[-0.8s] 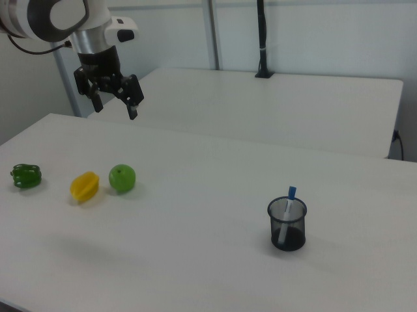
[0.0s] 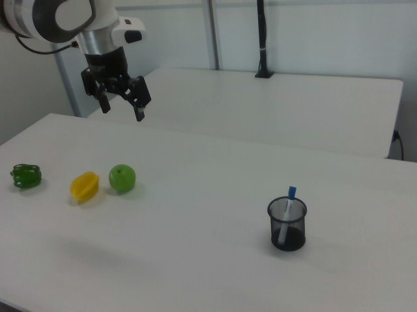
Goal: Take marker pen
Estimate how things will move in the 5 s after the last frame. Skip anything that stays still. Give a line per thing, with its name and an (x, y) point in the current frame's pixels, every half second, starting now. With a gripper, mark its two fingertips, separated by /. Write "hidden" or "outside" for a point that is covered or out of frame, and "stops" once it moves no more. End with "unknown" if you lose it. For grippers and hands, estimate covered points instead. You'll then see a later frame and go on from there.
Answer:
blue and white marker pen: (287, 216) (287, 216) (287, 216) (287, 216) (287, 216) (286, 216) (285, 216) (284, 216) (285, 202) (288, 182) (243, 161)
gripper: (140, 119)/(109, 112) (179, 122)/(145, 115) (244, 132)/(212, 124) (291, 160)/(260, 150) (305, 180)/(275, 171) (306, 192)/(282, 183) (299, 193)/(289, 190) (297, 193)/(291, 190) (299, 187)/(294, 185) (303, 158)/(297, 156) (273, 131)/(267, 128)

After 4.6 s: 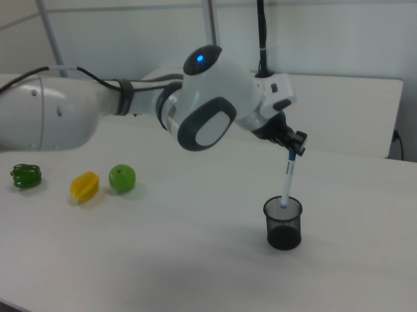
blue and white marker pen: (288, 178) (233, 158) (178, 138) (142, 142) (121, 165) (108, 186) (113, 202) (118, 217) (122, 228) stops
gripper: (302, 152)/(296, 150) (262, 125)/(256, 123) (196, 110)/(190, 108) (156, 115)/(150, 112) (135, 141)/(130, 138) (124, 171)/(119, 168) (133, 194)/(128, 192) (137, 203)/(132, 201) (140, 204)/(130, 201) (146, 182)/(121, 175) (130, 144)/(106, 137)

